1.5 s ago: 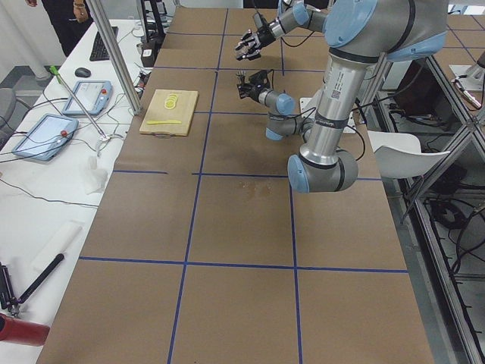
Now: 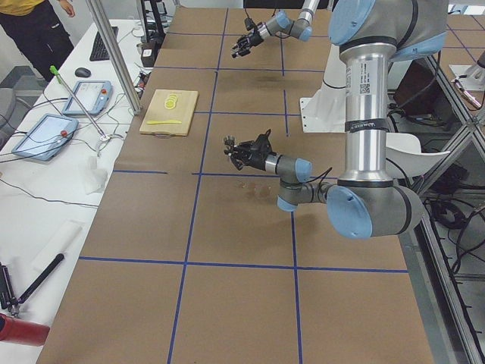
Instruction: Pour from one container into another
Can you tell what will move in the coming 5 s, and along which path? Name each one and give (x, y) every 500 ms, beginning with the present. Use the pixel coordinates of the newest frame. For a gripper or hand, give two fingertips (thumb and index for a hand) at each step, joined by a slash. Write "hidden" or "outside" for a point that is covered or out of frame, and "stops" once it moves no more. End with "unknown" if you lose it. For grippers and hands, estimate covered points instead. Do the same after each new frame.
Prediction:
steel jigger: (229, 148) (233, 163) (238, 179) (240, 185) (241, 187) (243, 189) (244, 189) (245, 189) (246, 190) stops
human hand on the left: outside outside (31, 30)/(30, 36) (39, 32)/(38, 38) (49, 35)/(48, 41) (57, 38)/(57, 45) (58, 46)/(60, 52) (60, 53)/(63, 59) (61, 56)/(66, 63) (61, 53)/(66, 62) (62, 51)/(67, 60)
human hand on the right: (67, 12)/(72, 17) (70, 17)/(75, 22) (73, 21)/(77, 27) (76, 21)/(80, 27) (78, 20)/(83, 25) (79, 20)/(84, 25) (75, 25)/(82, 29) (71, 29)/(80, 32) stops
robot's left gripper: (225, 151)/(227, 148) (227, 173)/(229, 169) (234, 184)/(235, 181) (234, 189)/(236, 185) (237, 192)/(238, 188) (239, 193)/(240, 189) (240, 193)/(241, 189) stops

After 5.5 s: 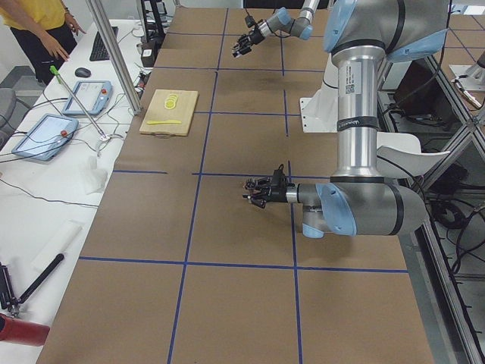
small clear glass: (236, 52) (236, 51) (236, 51) (236, 51) (236, 51) (236, 51) (236, 50) (237, 50) (239, 51) (241, 53) (249, 59)
robot's left gripper: (243, 196)/(245, 188) (244, 199)/(248, 186) (247, 200)/(253, 183) (253, 197)/(261, 179) (261, 205)/(271, 188) (269, 222)/(279, 205) (249, 233)/(260, 216) (193, 232)/(206, 216) (168, 235)/(180, 214) (168, 231)/(177, 208) (167, 227)/(177, 204)
robot's right gripper: (232, 57)/(231, 53) (232, 57)/(231, 53) (232, 56)/(231, 52) (232, 56)/(231, 52) (232, 56)/(231, 52) (232, 56)/(231, 52) (232, 57)/(231, 52) (233, 55)/(233, 51) (233, 54)/(233, 50) (238, 58)/(237, 54) (245, 63)/(244, 59)

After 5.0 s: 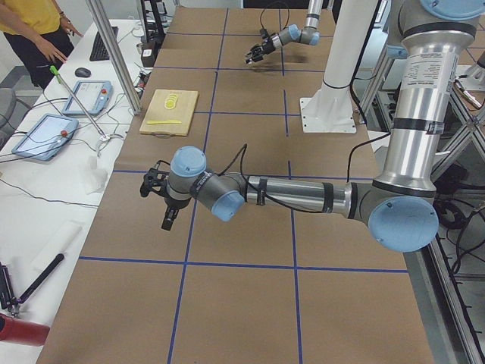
human hand on the left: (61, 52)/(67, 61) outside outside outside outside outside outside outside outside outside (56, 43)/(53, 50)
robot's right gripper: (245, 64)/(244, 60) (247, 66)/(246, 62) (247, 68)/(246, 63) (248, 68)/(247, 64) (249, 69)/(247, 63) (250, 69)/(248, 62) (250, 69)/(248, 62) (251, 68)/(249, 61) (258, 61)/(255, 55) (268, 58)/(264, 53) (262, 43)/(261, 39)

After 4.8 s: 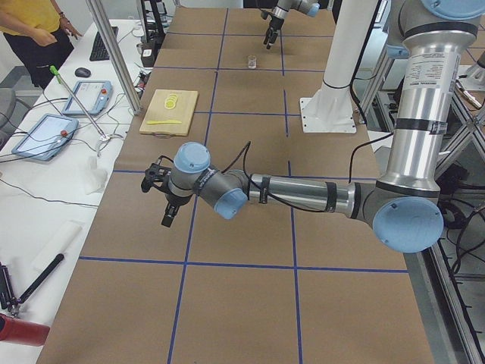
human hand on the left: (55, 38)/(52, 44) (57, 49)/(54, 55) (54, 56)/(51, 63) (52, 61)/(50, 68) (56, 57)/(57, 65) (60, 54)/(64, 62) stops
human hand on the right: (67, 33)/(77, 38) (65, 35)/(76, 40) (62, 35)/(69, 40) (60, 34)/(63, 40) (61, 33)/(65, 38) (63, 31)/(66, 36) (65, 29)/(68, 35) (69, 28)/(73, 34) (71, 29)/(77, 33) (72, 31)/(81, 33) (73, 32)/(85, 33)
robot's left gripper: (167, 223)/(177, 200) (167, 224)/(177, 201) (169, 227)/(178, 204) (171, 246)/(182, 222) (179, 268)/(191, 241) (205, 273)/(212, 244) (215, 262)/(219, 234) (223, 262)/(227, 234) (229, 264)/(235, 237) (233, 268)/(239, 241) (230, 270)/(237, 242)
robot's right gripper: (267, 52)/(264, 47) (254, 33)/(253, 29) (241, 17)/(239, 11) (240, 4)/outside (241, 3)/outside (242, 4)/outside stops

